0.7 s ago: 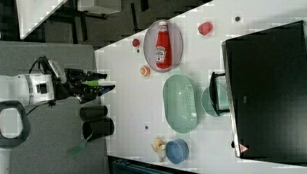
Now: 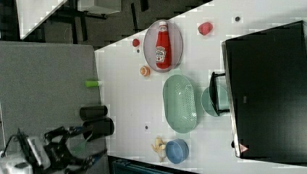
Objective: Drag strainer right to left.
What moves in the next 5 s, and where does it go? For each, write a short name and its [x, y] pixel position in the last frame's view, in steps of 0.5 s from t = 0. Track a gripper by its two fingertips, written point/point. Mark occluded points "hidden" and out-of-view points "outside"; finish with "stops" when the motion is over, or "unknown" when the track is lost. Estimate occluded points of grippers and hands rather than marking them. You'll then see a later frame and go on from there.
green oval strainer: [180, 104] [180, 104] [180, 104] [179, 103] [178, 103] [177, 102] [168, 103] [157, 106] [149, 105] [140, 103] [136, 104]
black robot gripper: [92, 127]/[106, 150] [131, 111]/[140, 133] [168, 97]/[172, 117] [169, 96]/[173, 115] [170, 95]/[175, 114] [171, 94]/[176, 112] [164, 95]/[167, 112] [155, 99]/[156, 116] [148, 97]/[149, 113] [141, 95]/[142, 111] [137, 96]/[137, 112]

